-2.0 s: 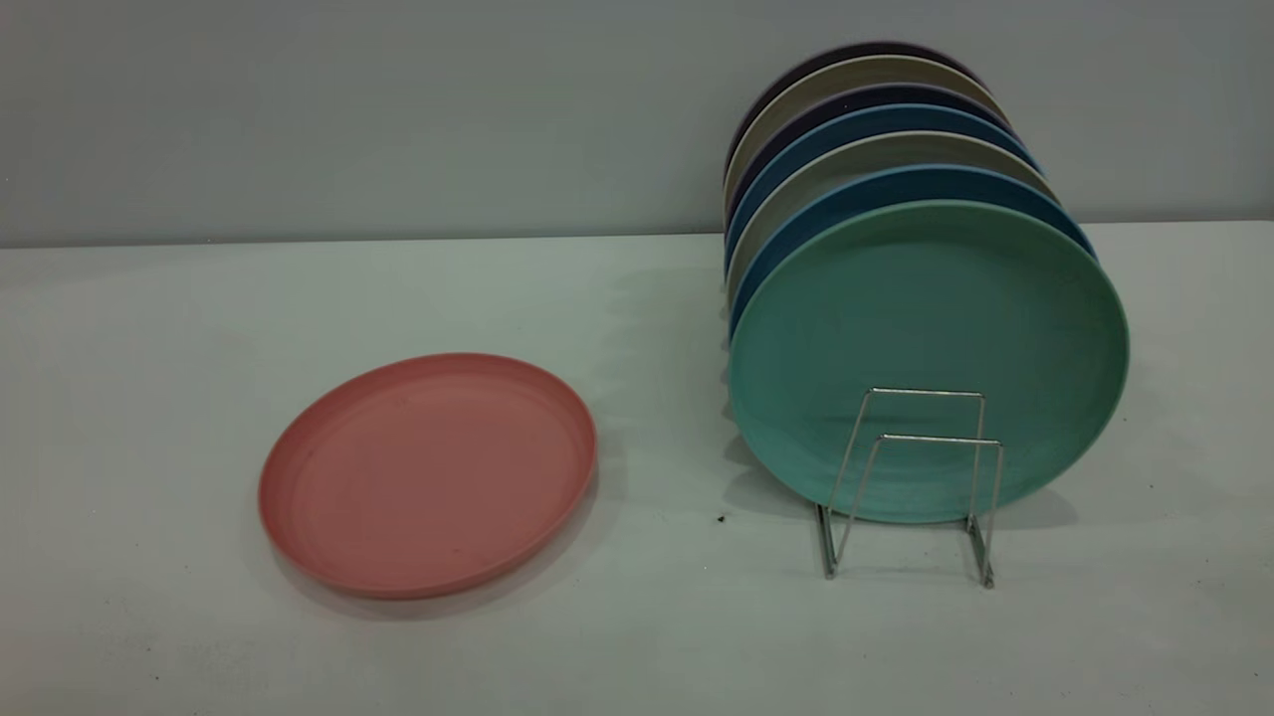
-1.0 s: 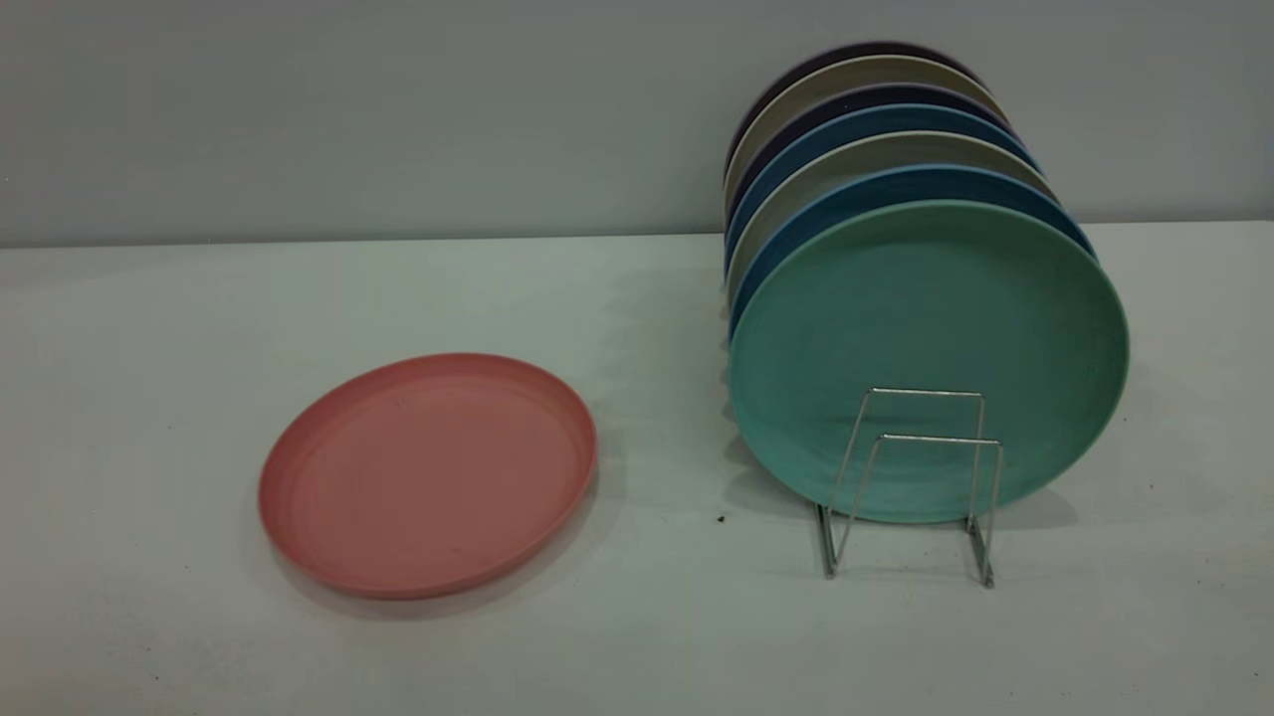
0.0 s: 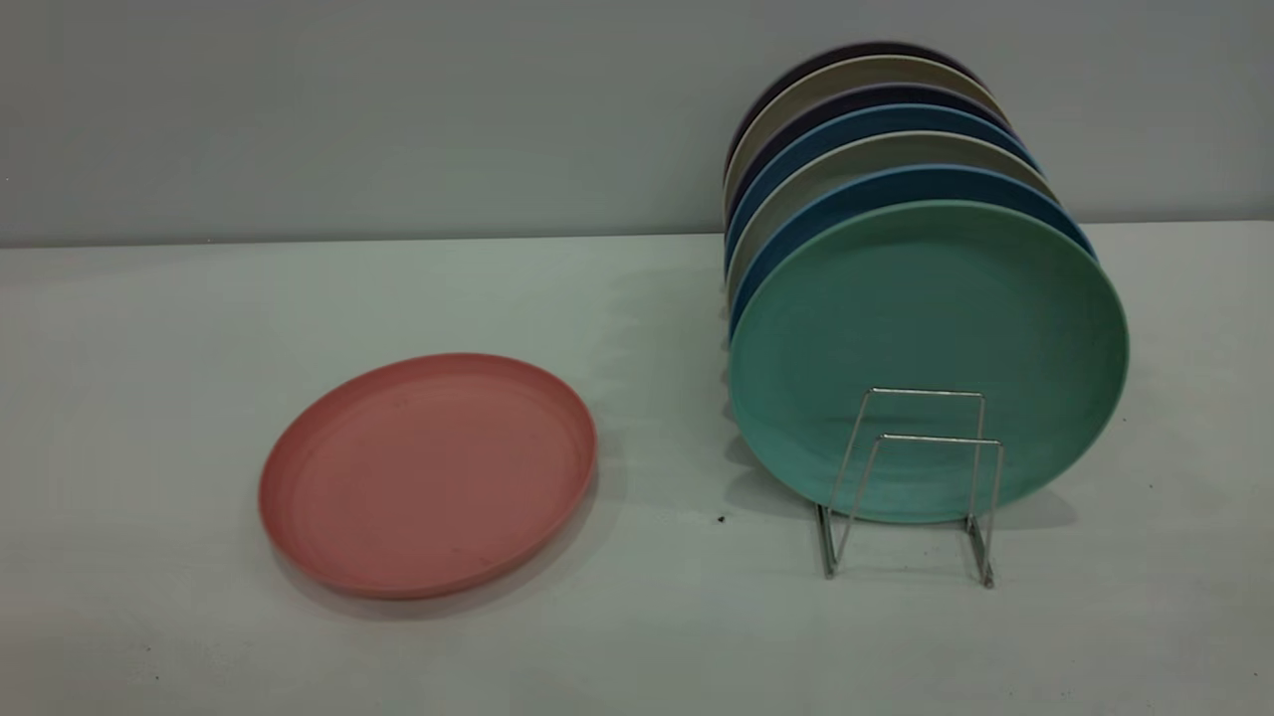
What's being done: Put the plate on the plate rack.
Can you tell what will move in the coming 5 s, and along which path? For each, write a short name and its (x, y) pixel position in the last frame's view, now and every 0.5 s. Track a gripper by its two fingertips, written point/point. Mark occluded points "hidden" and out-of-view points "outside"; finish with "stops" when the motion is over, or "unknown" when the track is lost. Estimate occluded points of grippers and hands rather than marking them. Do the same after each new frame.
pink plate: (428, 475) (428, 475) (428, 475) (428, 475) (428, 475) (428, 475) (429, 475) (429, 475) (430, 475) (427, 483) (439, 326)
robot's left gripper: outside outside outside/(12, 247) (135, 310)/(180, 285) (220, 389)/(255, 362) (220, 444)/(258, 420) (265, 467)/(304, 448) (273, 463)/(295, 453) (278, 466)/(288, 461) (281, 464)/(283, 463) (292, 333)/(294, 332)

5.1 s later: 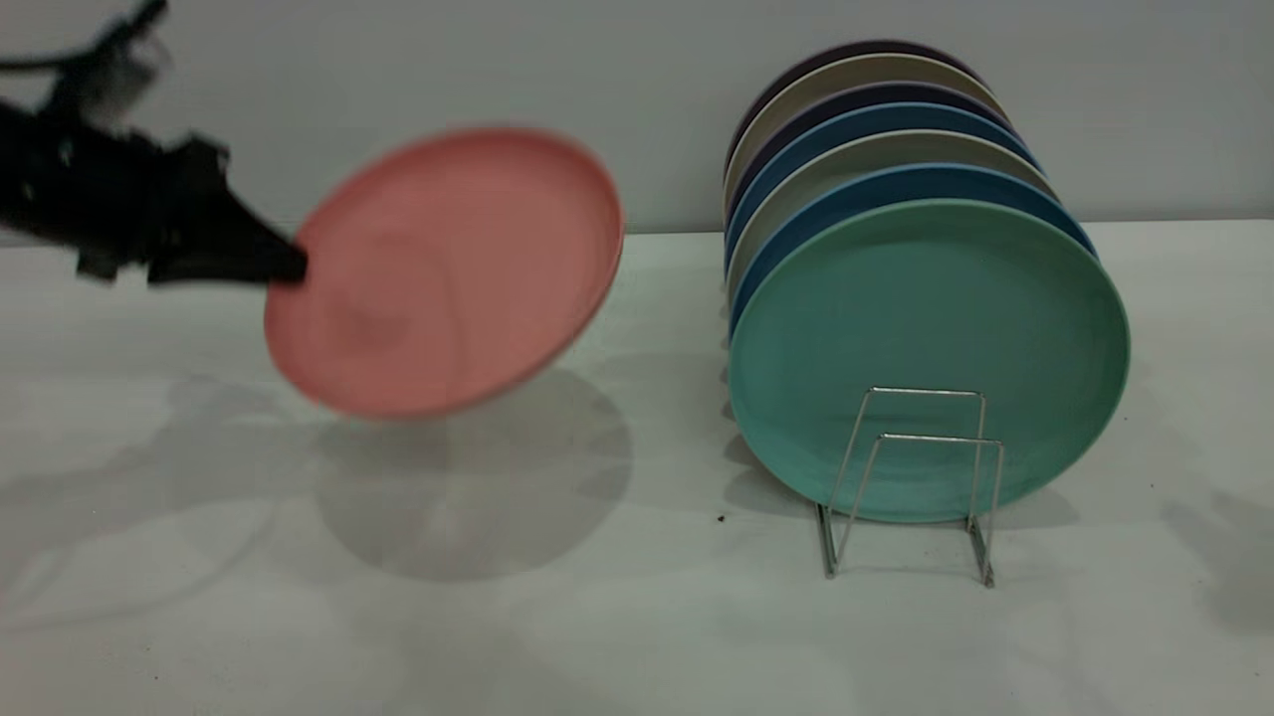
pink plate: (444, 273) (542, 277) (638, 300) (732, 338) (826, 376) (873, 429) (941, 442) (1039, 394) (1035, 321) (1013, 256) (1006, 214)
robot's left gripper: (298, 268)/(299, 267) (370, 201)/(372, 200) (507, 262)/(509, 261) (561, 283)/(563, 283) (631, 311)/(632, 310) (646, 317)/(649, 317) (613, 317)/(659, 304) (517, 291)/(559, 266) (512, 288)/(554, 263) stops
robot's right gripper: outside (1230, 77)/(1265, 113) (1125, 226)/(1160, 253) (1005, 332)/(1043, 357) (949, 335)/(991, 362) (992, 361)/(1001, 366) (1055, 416)/(1065, 415) (1140, 275)/(1147, 268) (1109, 209)/(1112, 194) (1082, 97)/(1085, 82) (1068, 95)/(1071, 80)

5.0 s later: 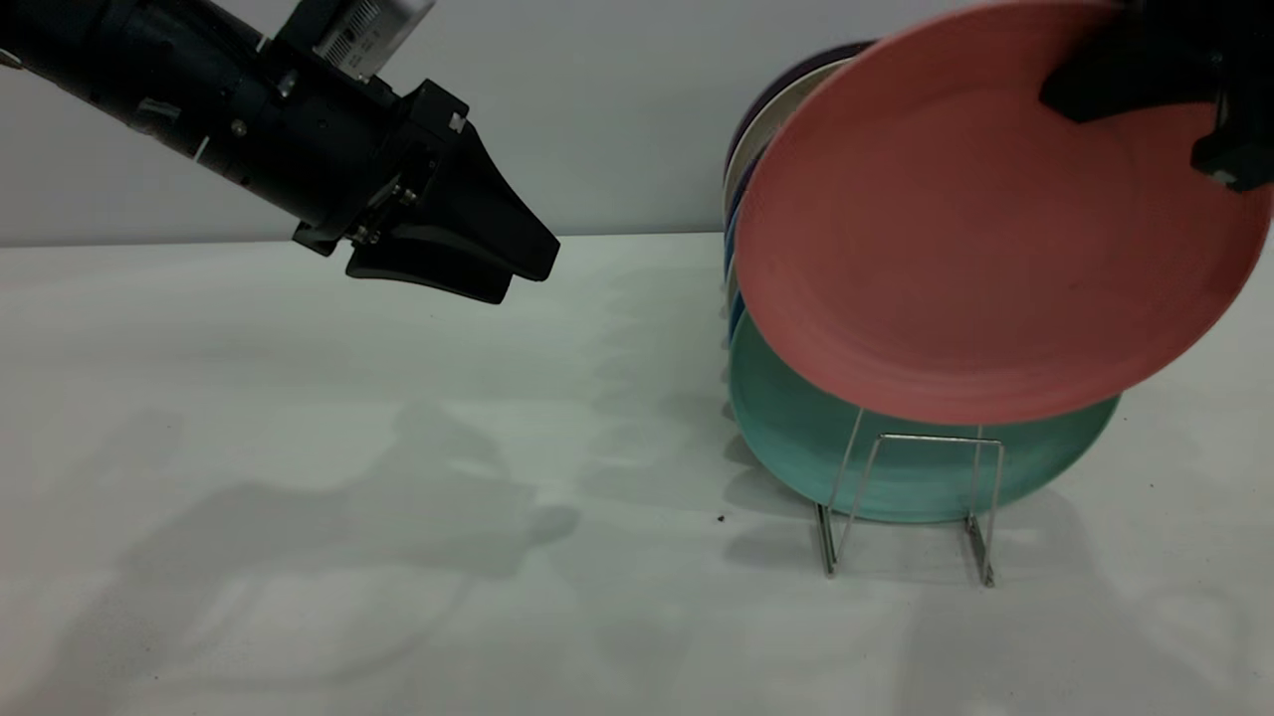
pink plate: (1005, 211) (993, 235) (980, 297) (974, 336) (967, 356) (957, 378) (947, 399) stops
robot's left gripper: (507, 285)/(549, 261) (509, 279)/(551, 256) (514, 268)/(556, 244) (512, 265)/(554, 242) (511, 263)/(553, 240) (511, 263)/(553, 240) (511, 263)/(553, 240) (510, 263)/(553, 240) (359, 70)/(403, 46) outside outside
robot's right gripper: (1066, 98)/(1069, 83) (1047, 128)/(1049, 113) (1024, 205)/(1026, 192) (1016, 240)/(1018, 227) (990, 242)/(992, 229) (972, 240)/(975, 224) (966, 288)/(974, 234) (971, 274)/(981, 202) (1035, 71)/outside outside outside

